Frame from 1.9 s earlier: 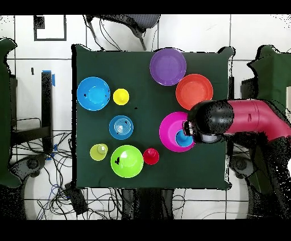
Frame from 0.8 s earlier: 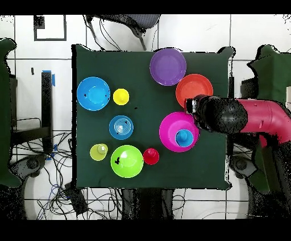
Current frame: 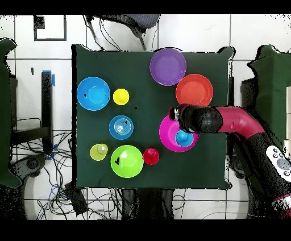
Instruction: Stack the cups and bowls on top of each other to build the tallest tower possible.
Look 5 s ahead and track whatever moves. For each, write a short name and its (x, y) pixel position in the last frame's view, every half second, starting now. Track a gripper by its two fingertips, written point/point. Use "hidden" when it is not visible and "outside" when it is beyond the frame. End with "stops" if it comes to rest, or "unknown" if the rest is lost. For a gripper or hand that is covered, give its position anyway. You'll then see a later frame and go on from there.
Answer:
gripper: (170, 112)/(178, 111) (171, 112)/(179, 112) (172, 109)/(180, 108) (179, 104)/(188, 104) (190, 100)/(199, 99) (183, 99)/(192, 97) (180, 99)/(189, 97) (185, 101)/(195, 100) (185, 100)/(194, 98) (182, 99)/(191, 97) (184, 99)/(194, 97)

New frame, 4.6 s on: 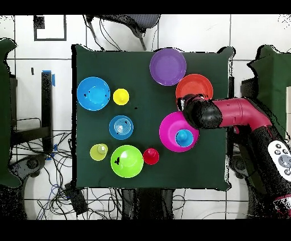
gripper: (182, 99)/(191, 97) (184, 99)/(193, 97) (188, 96)/(197, 95) (183, 91)/(192, 89) (176, 89)/(185, 87) (176, 89)/(185, 88) (178, 89)/(187, 87) (180, 91)/(188, 89) (178, 91)/(187, 90) (173, 91)/(182, 90) (172, 94)/(181, 93)

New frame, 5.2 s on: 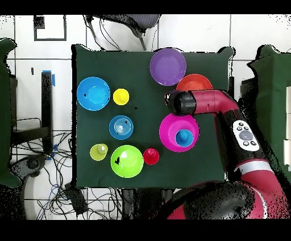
red bowl: (194, 92) (191, 94) (191, 94) (193, 93) (199, 89) (204, 91) (209, 97) (212, 100) (212, 98) (209, 95) (206, 93)
gripper: (171, 97)/(179, 96) (170, 102)/(178, 101) (171, 102)/(179, 100) (177, 102)/(182, 101) (186, 96)/(187, 96) (188, 97)/(188, 97) (193, 102)/(193, 102) (196, 104)/(196, 104) (196, 101)/(196, 101) (192, 98)/(192, 98) (189, 98)/(189, 98)

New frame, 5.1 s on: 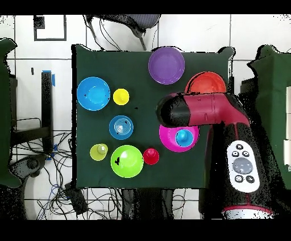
red bowl: (205, 93) (205, 97) (202, 103) (199, 107) (196, 109) (190, 111) (188, 118) (190, 123) (193, 128) (195, 128) (197, 129)
gripper: (188, 98)/(188, 98) (186, 102)/(186, 102) (184, 108)/(184, 108) (182, 113)/(182, 113) (176, 117)/(176, 117) (170, 118)/(170, 118) (167, 122)/(167, 122) (168, 126)/(168, 126) (172, 129)/(172, 129) (174, 130)/(174, 130) (178, 130)/(178, 130)

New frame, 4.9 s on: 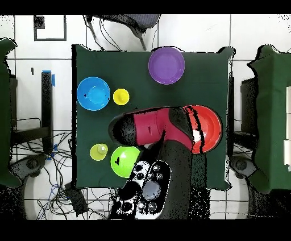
red bowl: (197, 129) (198, 128) (194, 127) (190, 126) (187, 127) (184, 129) (184, 129) (187, 131) (189, 133) (190, 133) (190, 131)
gripper: (177, 130)/(177, 130) (178, 128)/(178, 128) (174, 127)/(174, 127) (171, 125)/(171, 125) (169, 128)/(169, 128) (166, 130)/(166, 130) (164, 131)/(164, 131) (167, 132)/(167, 132) (170, 133)/(170, 133) (170, 134)/(170, 134) (172, 130)/(172, 130)

